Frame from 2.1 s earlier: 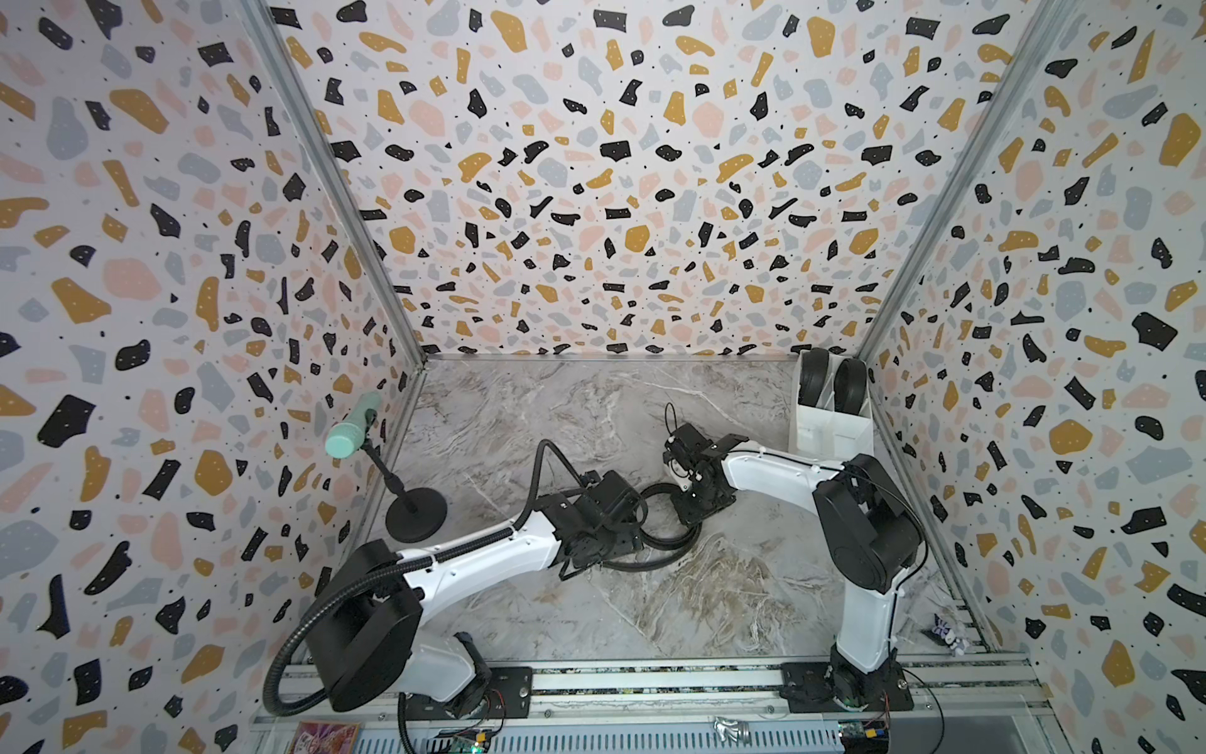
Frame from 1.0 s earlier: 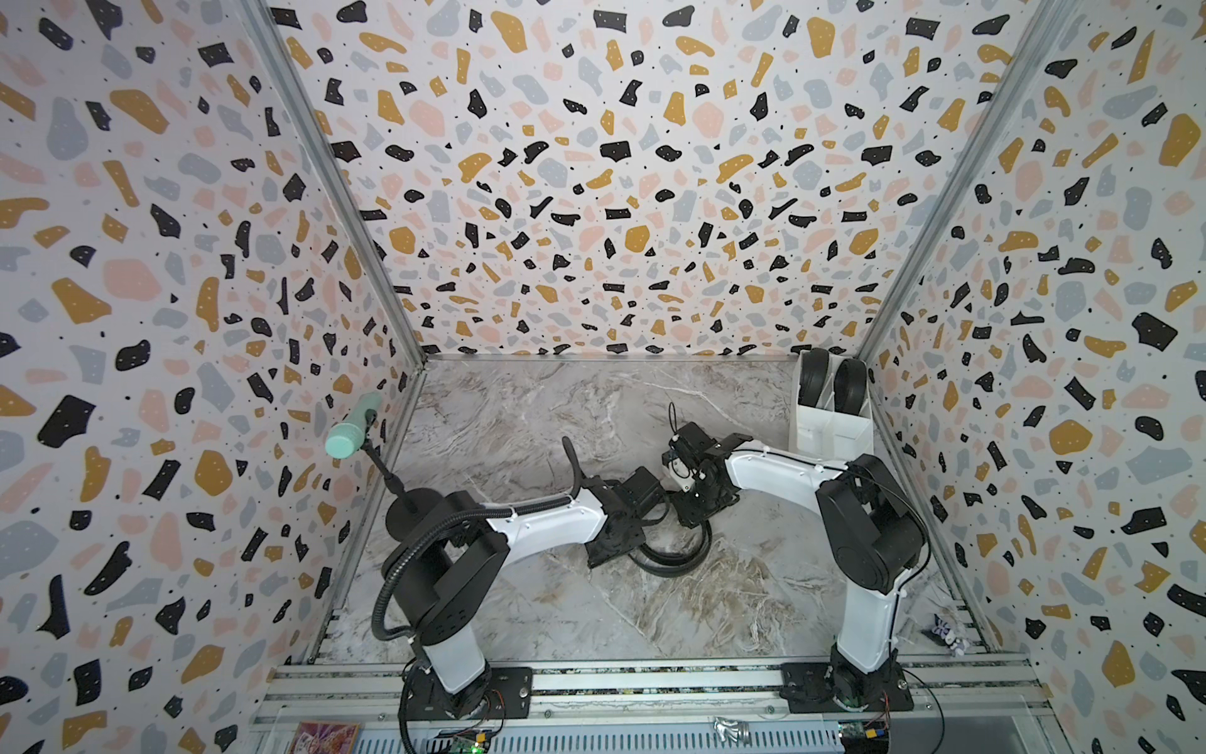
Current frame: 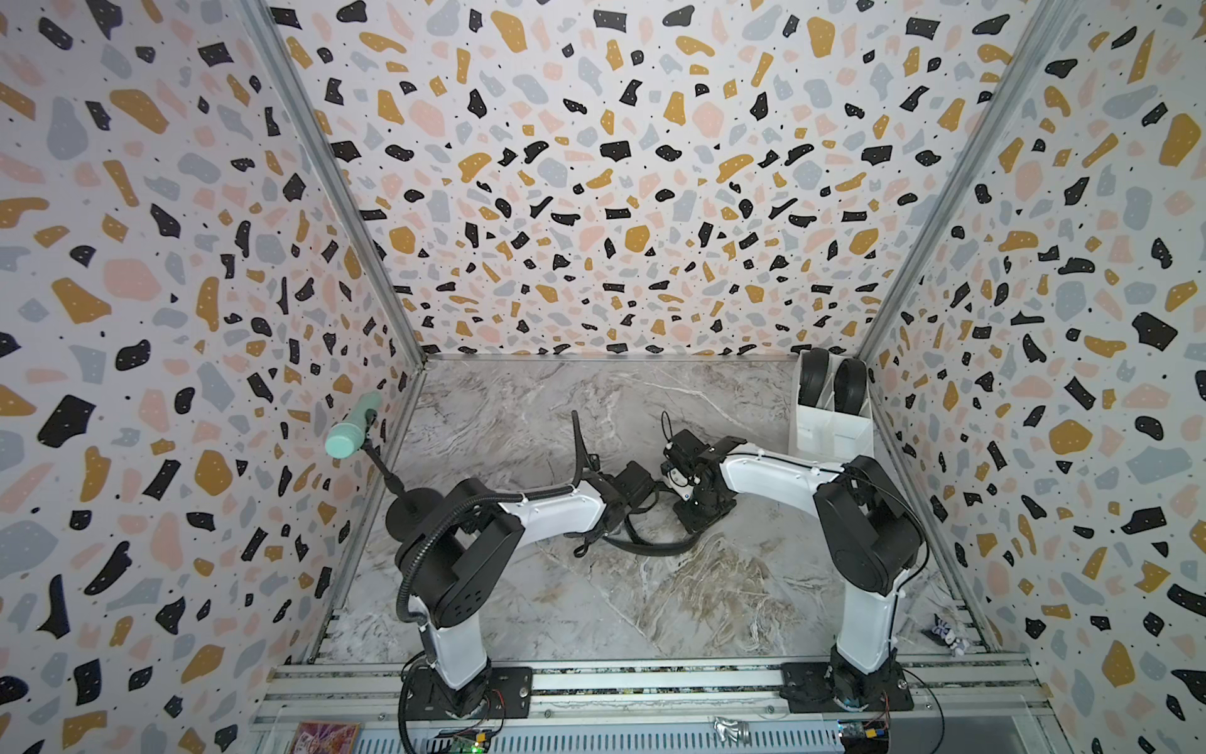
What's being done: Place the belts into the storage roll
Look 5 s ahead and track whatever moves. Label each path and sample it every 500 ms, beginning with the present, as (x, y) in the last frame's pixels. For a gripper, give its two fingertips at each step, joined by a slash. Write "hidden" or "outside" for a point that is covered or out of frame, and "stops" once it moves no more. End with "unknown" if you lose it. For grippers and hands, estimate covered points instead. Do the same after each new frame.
black belt with metal buckle: (654, 518) (656, 516) (660, 514) (665, 518) (644, 536) (639, 537) (638, 538) (636, 537) (641, 528) stops
left gripper: (609, 530)/(614, 524) (580, 531)/(585, 524) (573, 521)/(579, 514) (592, 478)/(600, 472) (609, 475)/(617, 473) (582, 523)/(590, 503) (601, 559)/(612, 535) (604, 561)/(621, 543) (611, 557)/(626, 543) (614, 554)/(626, 543) (627, 535)/(636, 531)
right gripper: (690, 526)/(699, 528) (706, 520)/(715, 522) (715, 521)/(724, 523) (698, 536)/(708, 538) (669, 548)/(678, 548) (664, 550)/(673, 549) (663, 550)/(672, 549) (661, 543)/(672, 544) (664, 503)/(679, 514) (639, 456)/(652, 465) (677, 493)/(692, 508)

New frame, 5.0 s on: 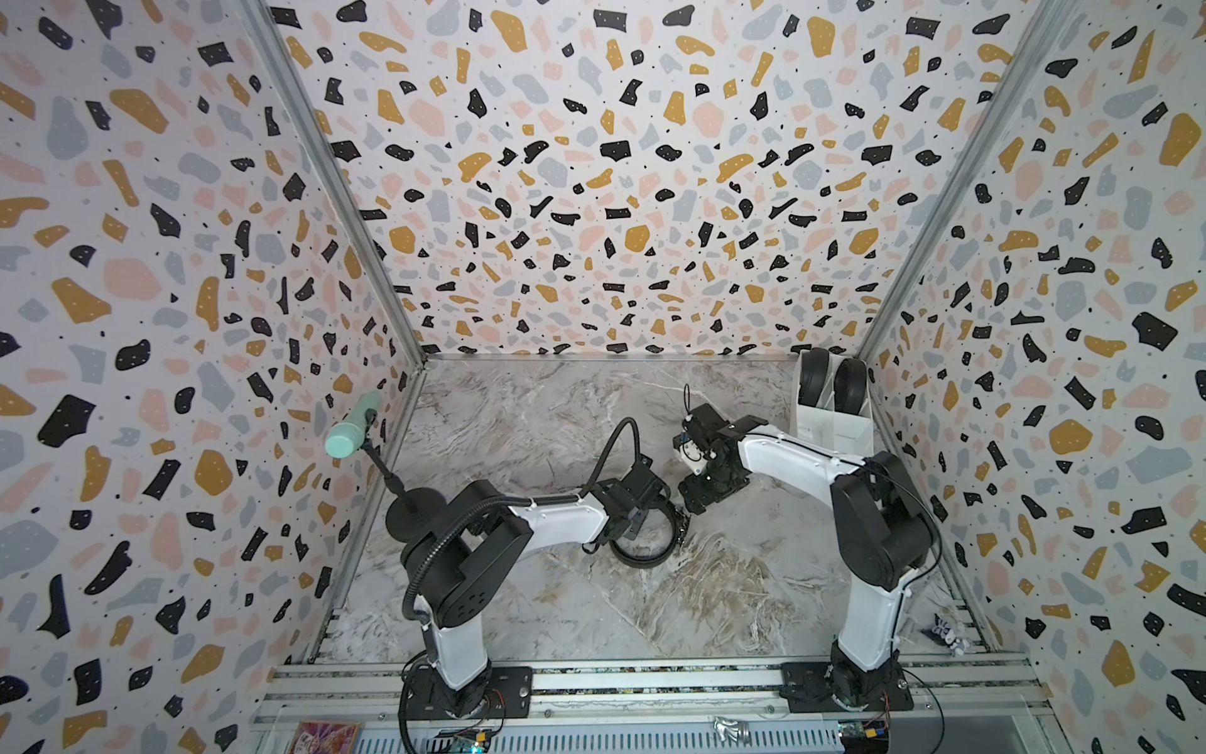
black belt with metal buckle: (648, 530) (650, 526) (652, 523) (656, 511) (658, 509) (654, 511) stops
left gripper: (627, 533)/(637, 530) (627, 532)/(637, 528) (627, 531)/(636, 527) (618, 516)/(627, 513) (618, 515)/(627, 511) (626, 520)/(636, 512) (638, 524)/(649, 514) (646, 524)/(661, 510) (644, 516)/(659, 505) (640, 511)/(655, 501) (633, 506)/(647, 497)
right gripper: (680, 496)/(695, 511) (672, 481)/(685, 496) (662, 483)/(673, 494) (673, 488)/(684, 502) (676, 492)/(688, 505) (670, 489)/(681, 500) (669, 488)/(680, 499) (665, 486)/(676, 498) (665, 485)/(677, 496) (668, 486)/(679, 497) (668, 498)/(679, 510)

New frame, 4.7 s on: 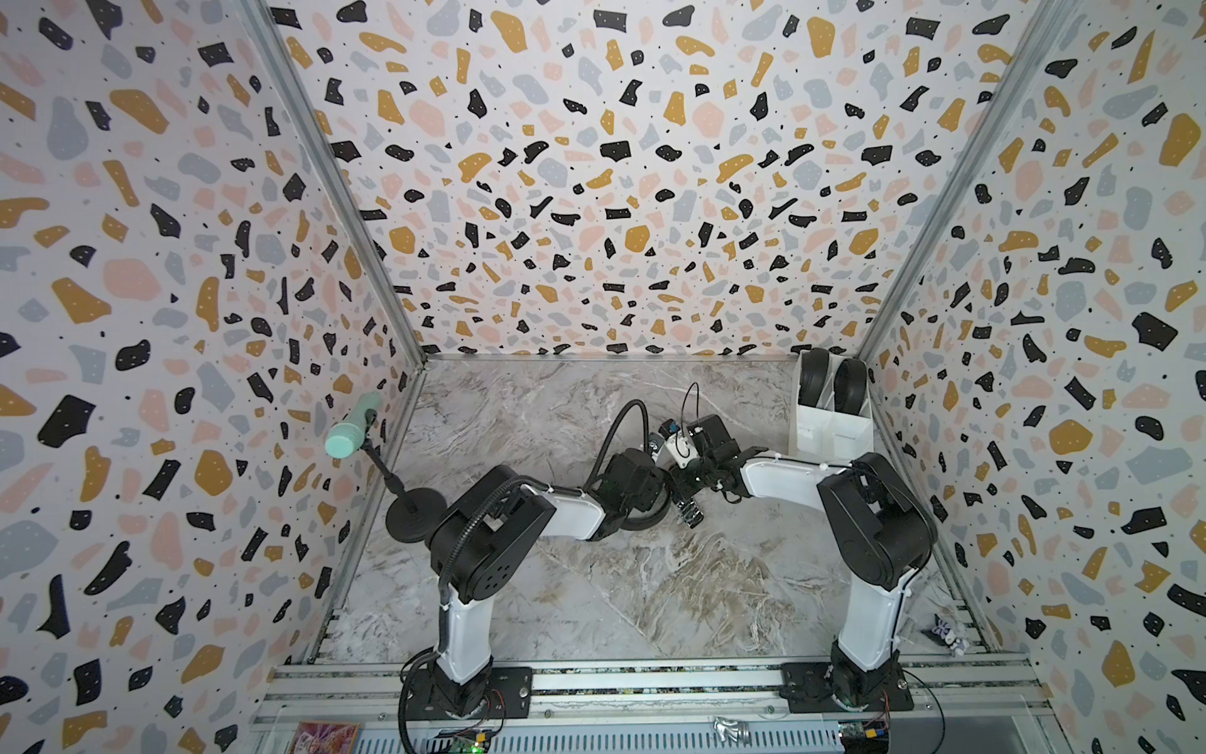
black belt with metal buckle: (652, 500) (649, 504) (645, 509) (641, 511) (635, 501) (629, 491) (627, 488) (625, 491) (626, 500) (632, 508) (635, 508)
left gripper: (639, 509)/(654, 500) (630, 505)/(644, 496) (621, 501)/(634, 493) (614, 497)/(625, 490) (613, 497)/(624, 489) (611, 496)/(622, 488) (610, 496)/(622, 488) (610, 496)/(622, 488) (608, 497)/(621, 489) (605, 495)/(621, 483) (606, 490)/(621, 475)
right gripper: (669, 486)/(680, 498) (668, 505)/(679, 516) (666, 523)/(678, 534) (664, 533)/(675, 544) (656, 510)/(667, 520) (649, 486)/(658, 496) (643, 458)/(652, 469) (636, 458)/(645, 470) (638, 476)/(648, 486) stops

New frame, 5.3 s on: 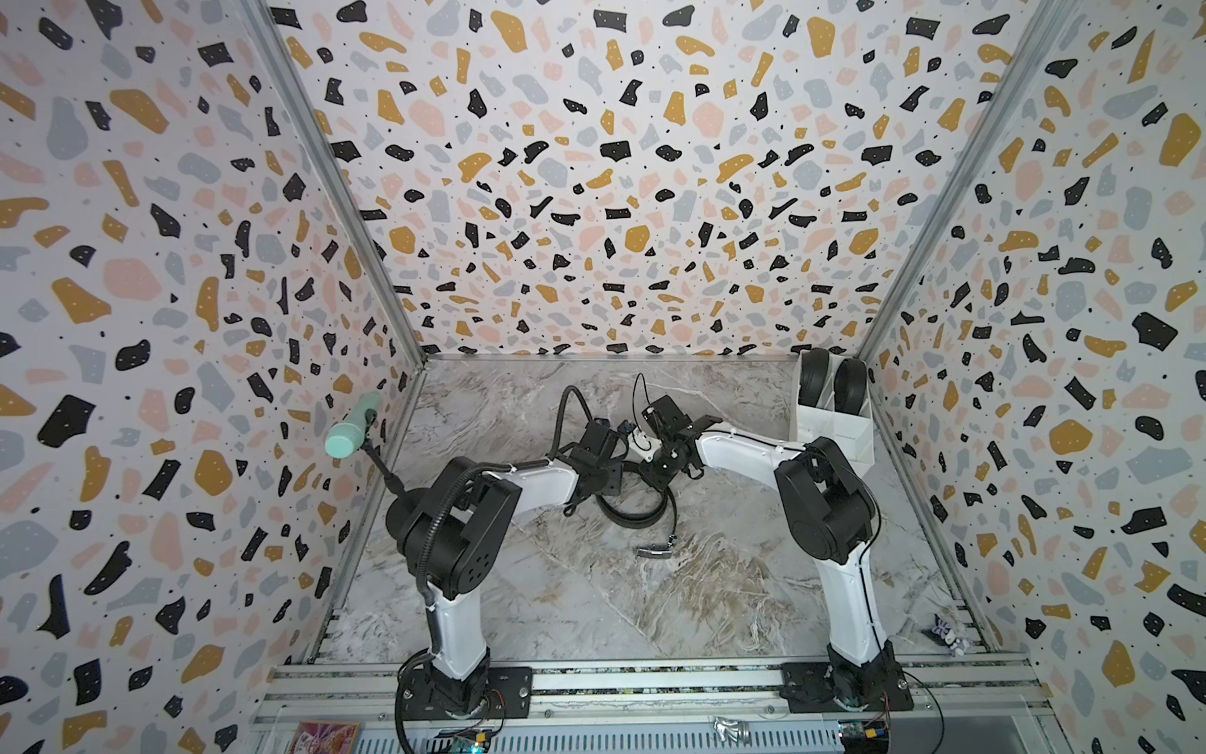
right gripper: (646, 479)/(658, 488) (650, 486)/(661, 494) (646, 486)/(657, 495) (642, 485)/(653, 497) (639, 484)/(650, 498) (660, 479)/(672, 493) (667, 450)/(675, 467) (650, 458)/(658, 473) (652, 460)/(661, 475) (676, 466)/(686, 483) (676, 475)/(684, 492)

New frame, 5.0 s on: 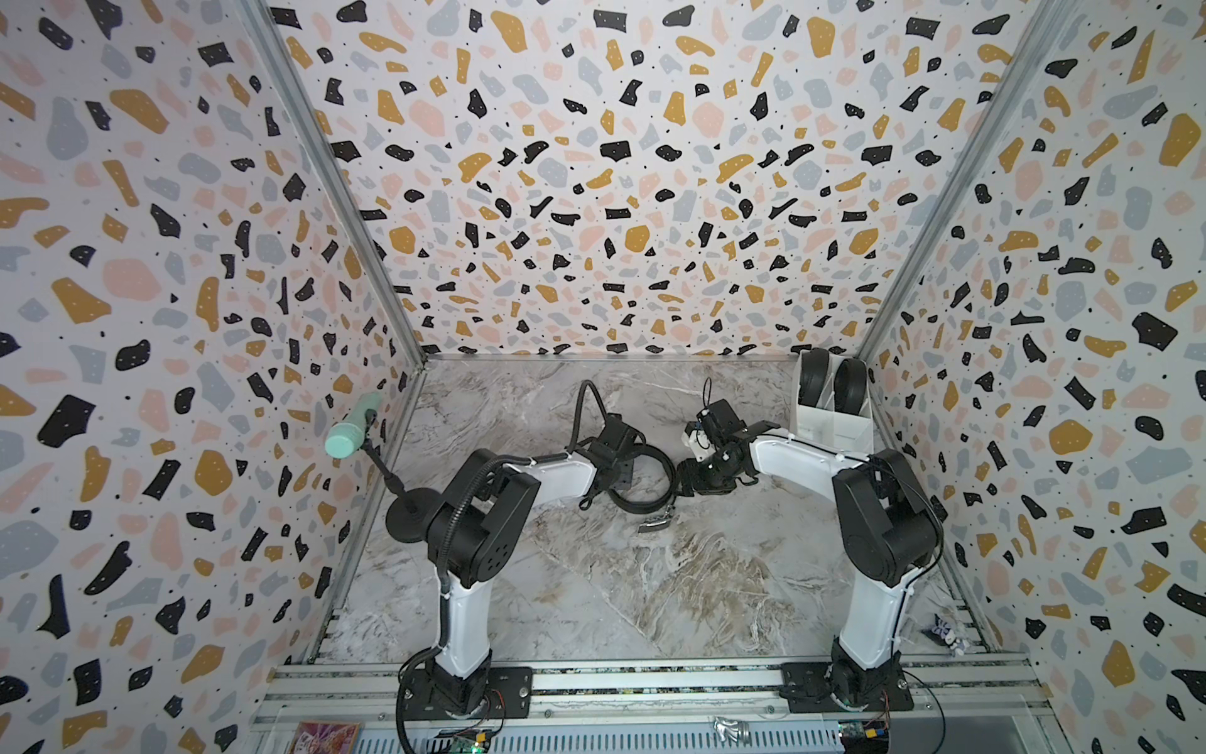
left gripper: (614, 483)/(627, 473) (614, 483)/(626, 473) (644, 496)/(660, 484) (645, 493)/(660, 482) (646, 491)/(661, 479) (646, 490)/(661, 479) (647, 490)/(662, 479) (649, 491)/(664, 480) (652, 492)/(667, 480) (656, 490)/(670, 478) (656, 482)/(669, 469)
right gripper: (676, 475)/(684, 492) (678, 483)/(686, 496) (680, 477)/(688, 488) (680, 477)/(688, 488) (680, 477)/(688, 488) (680, 477)/(688, 488) (680, 477)/(688, 488) (680, 477)/(688, 488) (681, 479)/(689, 490) (683, 483)/(691, 494) (681, 505)/(689, 516)

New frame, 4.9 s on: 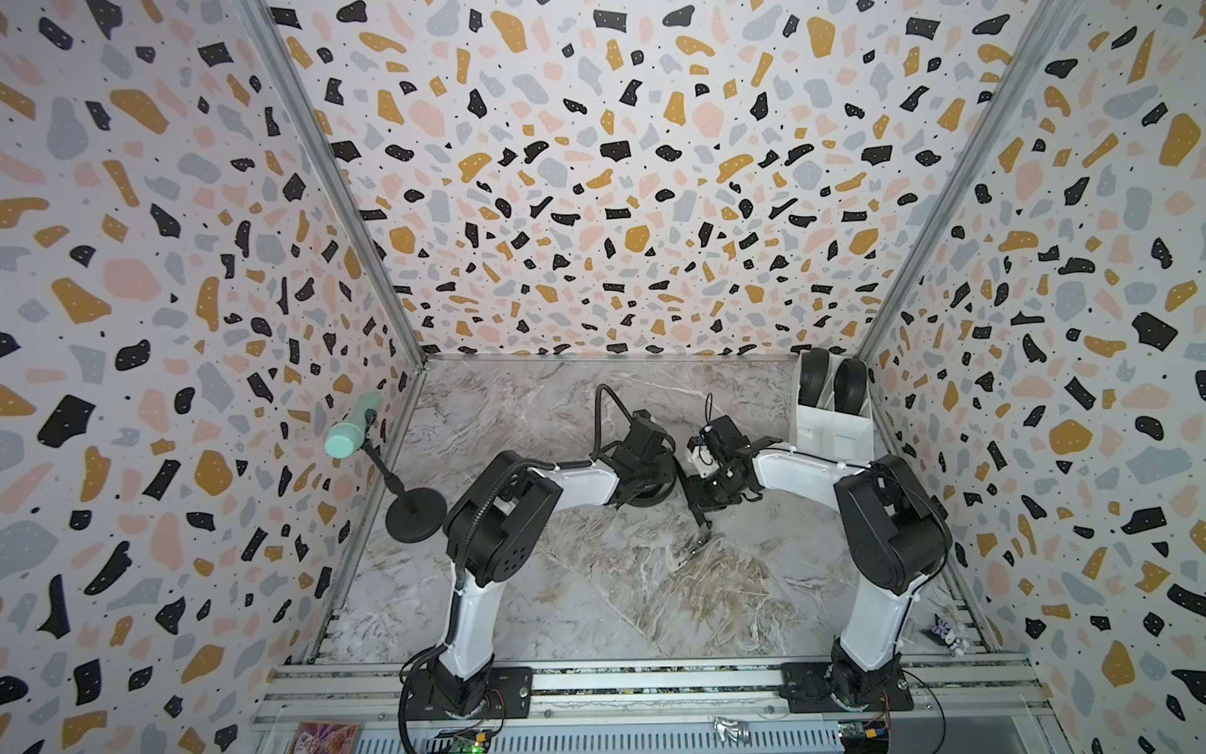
left gripper: (656, 484)/(669, 471) (656, 471)/(669, 458) (656, 469)/(669, 456) (656, 467)/(669, 454) (656, 467)/(669, 454) (657, 467)/(670, 454) (655, 469)/(670, 456) (654, 509)/(668, 492) (639, 540)/(652, 521) (636, 538)/(646, 518) (636, 529)/(644, 509)
right gripper: (688, 496)/(695, 507) (652, 541)/(661, 554) (678, 468)/(690, 479) (683, 420)/(695, 431) (664, 415)/(676, 428) (664, 418)/(676, 429) (664, 420)/(675, 431) (666, 423)/(676, 433) (675, 439)/(684, 447) (677, 453)/(687, 460) (679, 464)/(688, 471)

